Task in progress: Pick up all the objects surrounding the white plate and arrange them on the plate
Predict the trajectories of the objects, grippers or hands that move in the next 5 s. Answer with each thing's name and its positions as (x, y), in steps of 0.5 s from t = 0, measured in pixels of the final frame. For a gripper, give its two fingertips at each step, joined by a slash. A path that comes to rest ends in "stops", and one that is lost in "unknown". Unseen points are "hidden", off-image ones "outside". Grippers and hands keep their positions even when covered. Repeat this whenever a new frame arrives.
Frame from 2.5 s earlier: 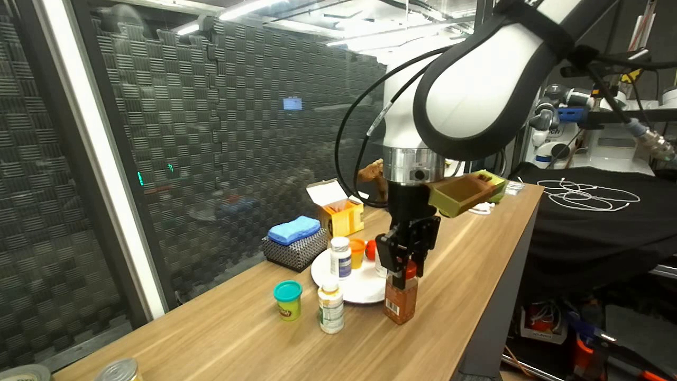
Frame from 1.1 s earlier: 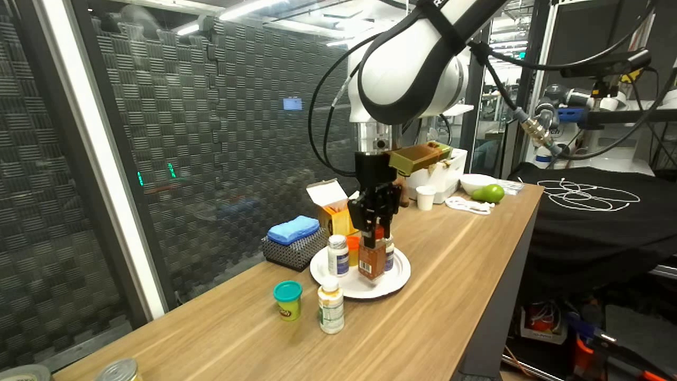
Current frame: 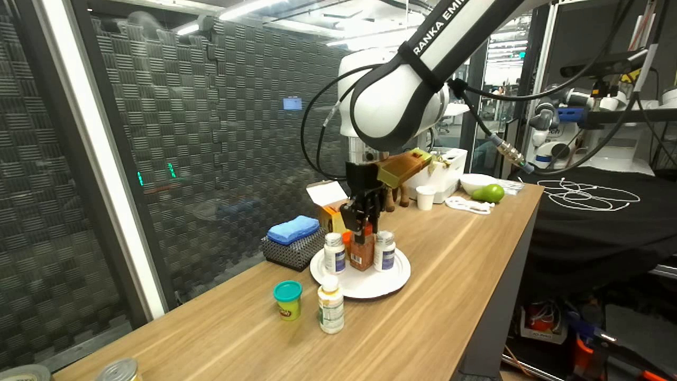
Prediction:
vitamin bottle with green and yellow label: (331, 306) (331, 306) (331, 306) (331, 306) (331, 306) (331, 306) (331, 306) (331, 306) (338, 291) (349, 268) (363, 251)
gripper: (373, 233)/(361, 242) (374, 233)/(362, 243) (372, 216)/(349, 234) (347, 207)/(322, 228) (349, 238)/(327, 267) (350, 259)/(333, 292) (347, 271)/(332, 302) (340, 283)/(334, 296) (340, 279)/(335, 290) (349, 244)/(342, 252) (373, 235)/(367, 242)

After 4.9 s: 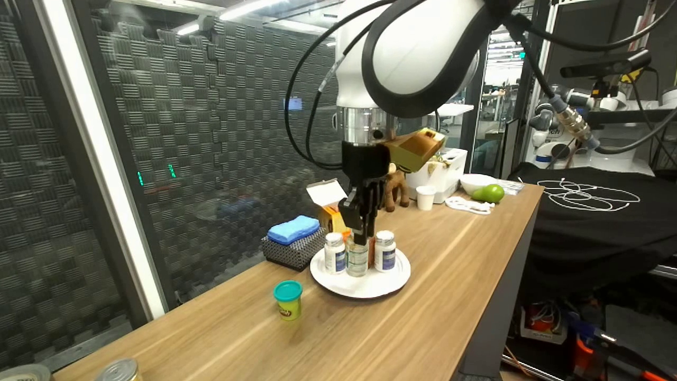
vitamin bottle with green and yellow label: (358, 252) (375, 258) (380, 262) stops
gripper: (368, 235)/(361, 243) (386, 242)/(380, 248) (392, 248)/(384, 256) (382, 213)/(361, 234) (348, 209)/(327, 236) (328, 232)/(308, 259) (311, 253)/(291, 279) (306, 269)/(286, 298) (308, 281)/(290, 311) (303, 292)/(289, 317) (296, 307)/(292, 314)

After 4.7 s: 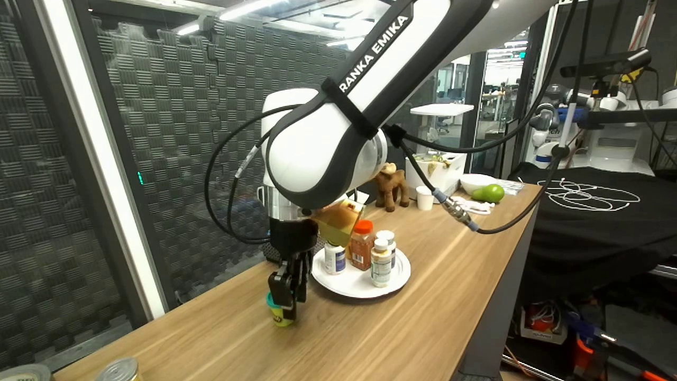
Play-Doh tub with teal lid: (281, 307) (278, 308) (275, 310) (273, 311) (273, 310) (276, 306) (288, 288) (310, 272) (337, 260) (347, 262) (354, 265)
gripper: (300, 301)/(290, 318) (295, 306)/(290, 314) (298, 292)/(284, 319) (291, 288)/(277, 322) (284, 292)/(270, 324) (283, 295)/(275, 315) (295, 276)/(285, 294) (318, 263)/(306, 279) (349, 251)/(335, 265) (361, 253)/(347, 266) (365, 256)/(352, 270)

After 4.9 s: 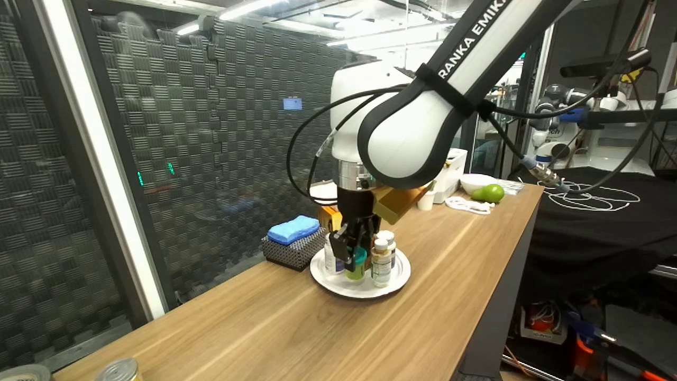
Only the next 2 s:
gripper: (364, 255)/(351, 269) (367, 259)/(353, 274) (372, 252)/(348, 276) (359, 235)/(334, 258) (349, 180)/(318, 196)

